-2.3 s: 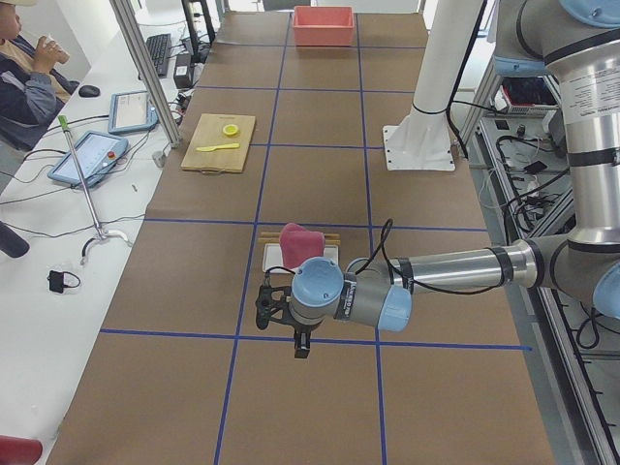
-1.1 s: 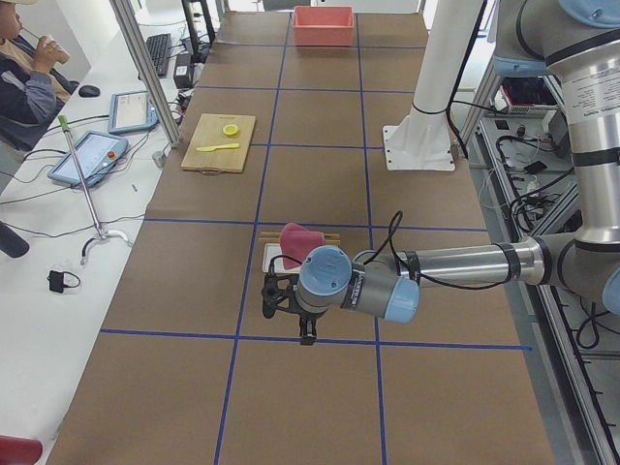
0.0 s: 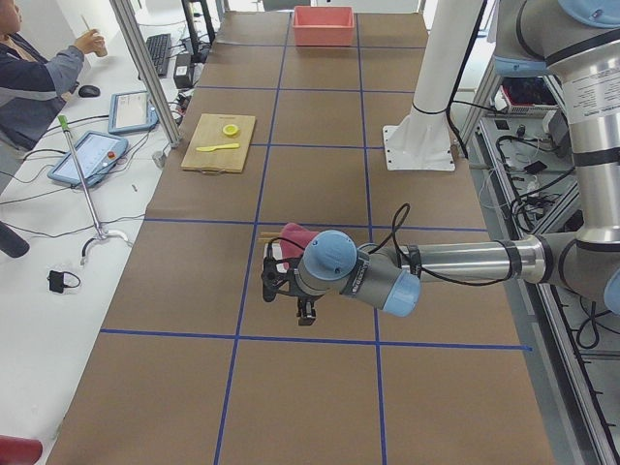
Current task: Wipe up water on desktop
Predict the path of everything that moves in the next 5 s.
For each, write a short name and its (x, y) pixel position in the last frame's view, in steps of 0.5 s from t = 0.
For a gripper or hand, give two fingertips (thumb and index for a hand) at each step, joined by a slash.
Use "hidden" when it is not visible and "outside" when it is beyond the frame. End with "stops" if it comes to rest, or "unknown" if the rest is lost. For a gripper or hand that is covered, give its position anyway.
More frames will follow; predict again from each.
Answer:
plastic drink cup with straw: (96, 44) (102, 42) (108, 41) stops
person's hand: (95, 30)/(103, 38) (85, 47)/(93, 56) (75, 65)/(83, 73) (67, 79)/(75, 88) stops
robot's left gripper: (301, 314)/(301, 279) (305, 300)/(305, 264) (297, 281)/(300, 247) (290, 262)/(291, 231) (291, 259)/(292, 231) (294, 257)/(295, 234) (295, 253)/(296, 236) (295, 252)/(295, 234) (295, 251)/(296, 234) stops

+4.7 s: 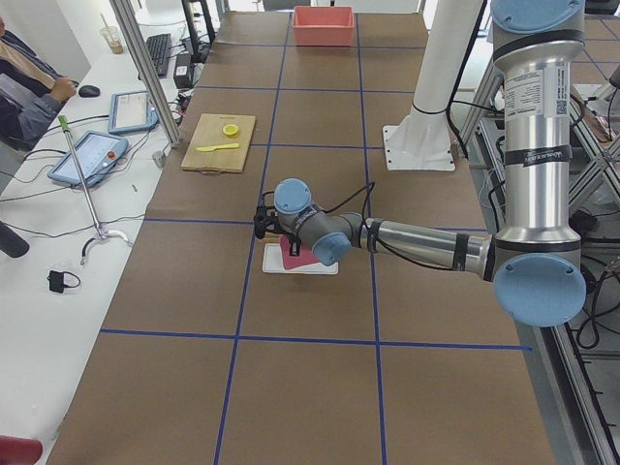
pink cloth: (300, 244) (300, 243) (300, 242) (297, 227) (293, 206) (291, 158) (288, 109) (287, 90) (286, 79) (285, 68) (285, 64)
robot's left gripper: (296, 249)/(297, 236) (297, 244)/(297, 237) (298, 236)/(298, 234) (299, 230)/(299, 228) (291, 187)/(291, 186) (280, 125)/(280, 124) (284, 87)/(284, 86) (284, 71)/(284, 70) (285, 66)/(284, 65) (282, 57)/(281, 57) (281, 54)/(280, 53)
robot's right gripper: (334, 7)/(329, 1) (334, 7)/(329, 1) (334, 7)/(329, 1) (334, 7)/(329, 1) (333, 6)/outside (331, 6)/(322, 0) (328, 1)/outside outside outside (311, 12)/(297, 12) (314, 34)/(298, 34)

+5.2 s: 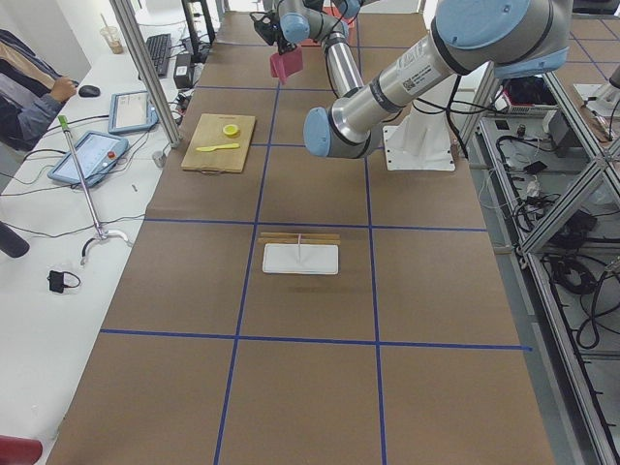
pink cloth: (286, 64) (291, 61) (292, 60) (293, 60) (294, 61) (295, 61) (296, 61) stops
robot's left gripper: (282, 54)/(281, 53) (286, 49)/(286, 49) (289, 48)/(288, 47) (289, 51)/(288, 50) (289, 50)/(288, 49) (291, 50)/(290, 49) (293, 50)/(292, 49) (294, 50)/(294, 49) (295, 50)/(294, 49) (295, 50)/(295, 49) (293, 54)/(287, 46)
robot's right gripper: (315, 43)/(299, 42) (316, 50)/(299, 48) (315, 49)/(299, 48) (316, 49)/(300, 47) (318, 50)/(301, 49) (319, 54)/(303, 52) (317, 56)/(302, 55) (315, 56)/(301, 55) (311, 57)/(304, 57) stops

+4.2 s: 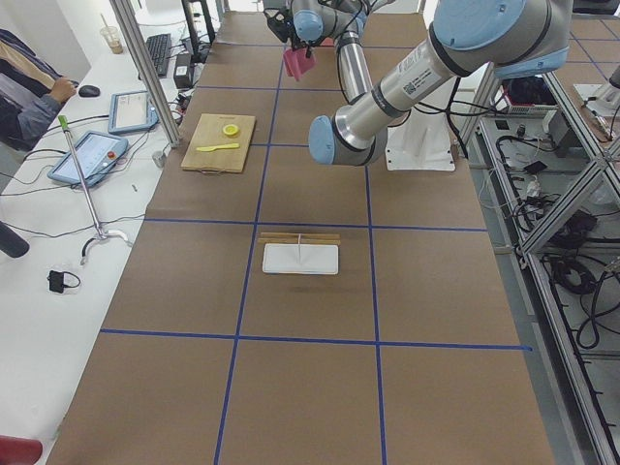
pink cloth: (298, 62) (300, 62) (301, 62) (306, 64) (314, 69) (324, 84) (336, 103) (344, 115) (340, 102) (335, 88) (337, 93)
robot's left gripper: (295, 50)/(295, 49) (295, 51)/(293, 48) (291, 59)/(280, 44) (286, 78)/(274, 60) (273, 107)/(265, 87) (267, 131)/(261, 110) (266, 166)/(267, 144) (268, 174)/(270, 151) (276, 176)/(277, 153) (280, 178)/(281, 154) (282, 181)/(283, 157)
robot's right gripper: (308, 58)/(307, 58) (308, 57)/(307, 57) (309, 56)/(308, 56) (308, 59)/(307, 59) (311, 74)/(311, 74) (326, 96)/(326, 95) (347, 114)/(347, 113) (344, 114)/(344, 114) (337, 97)/(337, 97) (339, 81)/(338, 80) (339, 91)/(339, 90)

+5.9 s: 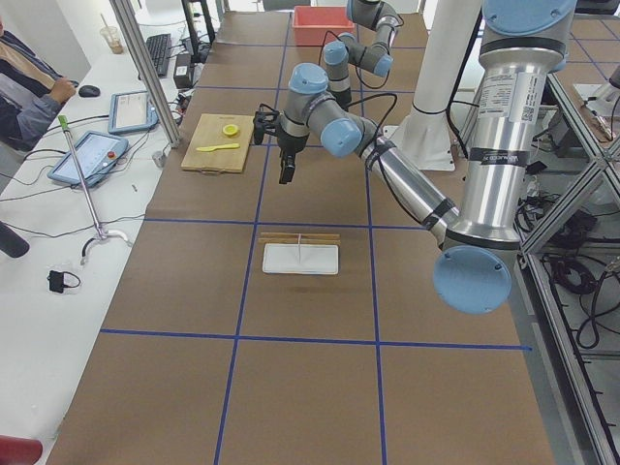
pink cloth: (343, 121) (335, 104) (327, 88) (323, 86) (321, 84) (319, 82) (317, 72) (316, 46) (315, 20) (318, 11) (325, 18)
robot's left gripper: (282, 182)/(283, 158) (283, 182)/(283, 158) (283, 183)/(283, 159) (282, 183)/(283, 159) (282, 185)/(283, 161) (282, 184)/(283, 160) (282, 184)/(283, 160) (281, 194)/(284, 170) (276, 217)/(282, 194) (285, 246)/(291, 219) (292, 256)/(297, 227)
robot's right gripper: (347, 130)/(347, 130) (336, 110)/(336, 110) (330, 83)/(330, 83) (326, 87)/(326, 86) (331, 114)/(331, 113) (332, 120)/(332, 119) (318, 76)/(318, 76) (310, 39)/(309, 38) (318, 9)/(318, 9) outside outside

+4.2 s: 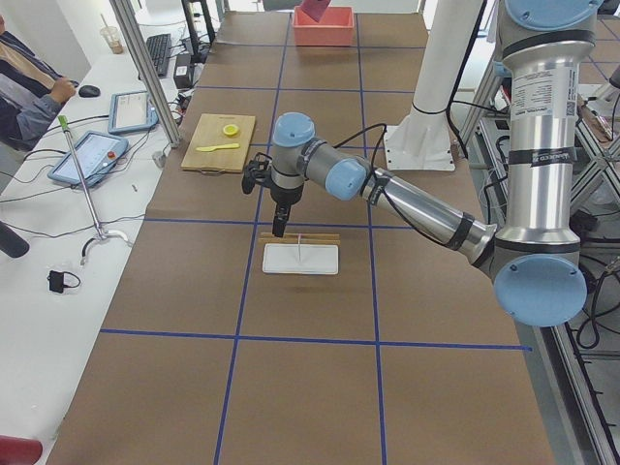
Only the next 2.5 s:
pink cloth: (315, 7) (322, 14) (329, 21) stops
robot's left gripper: (278, 234)/(285, 209) (289, 253)/(294, 224) (294, 259)/(299, 230) (298, 269)/(301, 240) (292, 298)/(301, 267) (300, 319)/(308, 286)
robot's right gripper: (322, 1)/(322, 1) outside (335, 1)/outside (335, 1)/outside (333, 2)/outside outside

